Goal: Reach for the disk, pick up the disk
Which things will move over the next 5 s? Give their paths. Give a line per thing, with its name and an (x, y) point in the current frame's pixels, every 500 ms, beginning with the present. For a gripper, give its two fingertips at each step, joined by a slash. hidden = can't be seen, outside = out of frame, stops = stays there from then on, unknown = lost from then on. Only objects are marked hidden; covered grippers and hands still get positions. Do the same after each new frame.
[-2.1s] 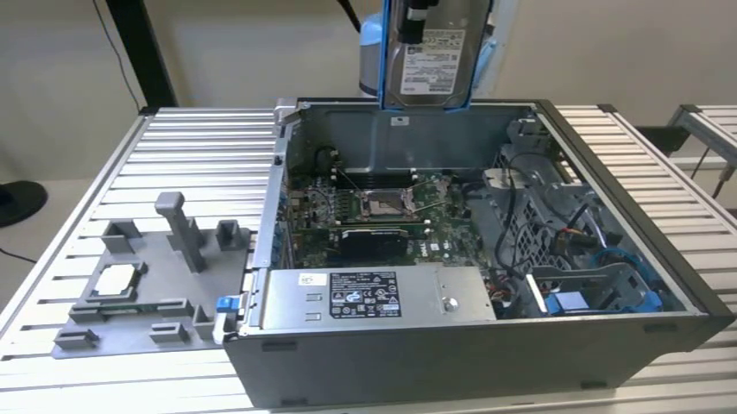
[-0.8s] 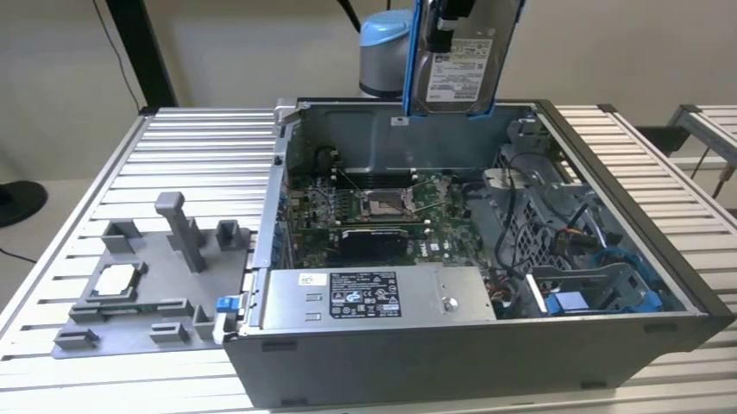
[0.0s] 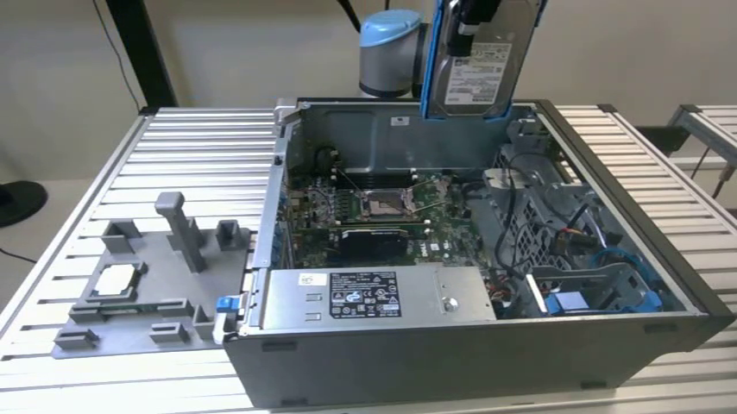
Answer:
hard disk in blue caddy: (481, 54) (497, 54) (512, 55) (527, 55) (537, 55) (540, 55) (541, 56) (543, 57) (548, 60) (552, 62) (556, 65)
gripper: (465, 47)/(465, 47) (482, 48)/(482, 48) (498, 48)/(498, 48) (511, 49)/(511, 49) (520, 50)/(520, 50) (521, 50)/(521, 50) (522, 50)/(522, 50) (524, 52)/(524, 52) (528, 55)/(528, 55) (532, 59)/(532, 59) (536, 62)/(536, 62)

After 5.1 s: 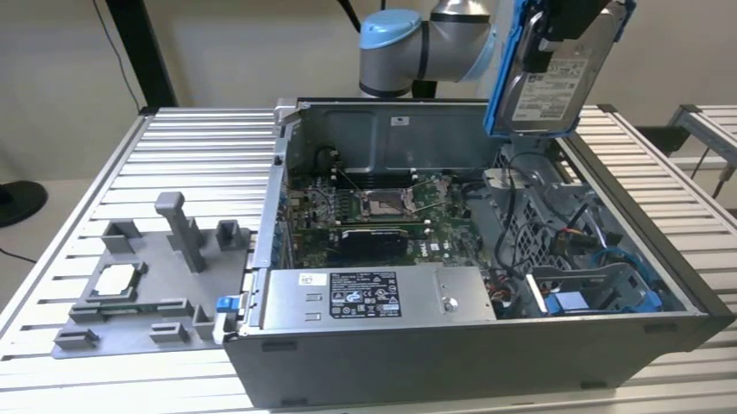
hard disk in blue caddy: (557, 66) (563, 69) (568, 71) (573, 75) (578, 79) (583, 84) (589, 89) (596, 94) (602, 99) (610, 107) (619, 115)
gripper: (536, 63)/(536, 63) (540, 66)/(540, 66) (545, 70)/(545, 70) (549, 74)/(549, 74) (553, 77)/(553, 77) (559, 83)/(559, 83) (565, 89)/(565, 89) (570, 95)/(570, 95) (575, 101)/(575, 101) (581, 107)/(581, 107) (589, 117)/(589, 117)

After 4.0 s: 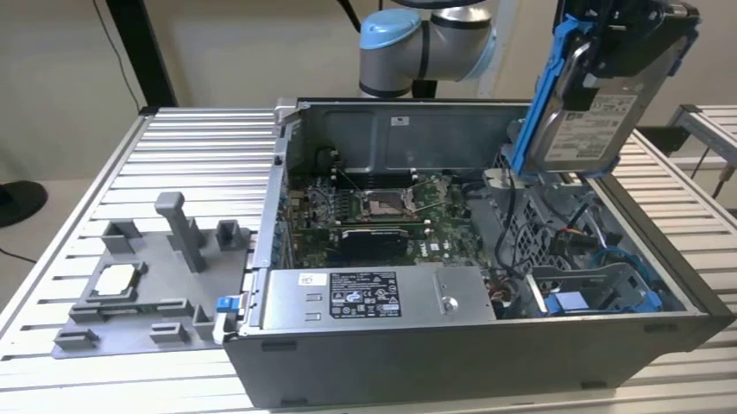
hard disk in blue caddy: (602, 99) (610, 107) (619, 115) (627, 123) (635, 132) (644, 143) (652, 154) (660, 165) (668, 174) (675, 182) (679, 187)
gripper: (575, 101)/(575, 101) (581, 107)/(581, 107) (589, 117)/(589, 117) (598, 127)/(598, 127) (608, 139)/(608, 139) (619, 151)/(619, 151) (629, 163)/(629, 163) (639, 175)/(639, 175) (648, 185)/(648, 185) (656, 194)/(656, 194) (658, 197)/(658, 197)

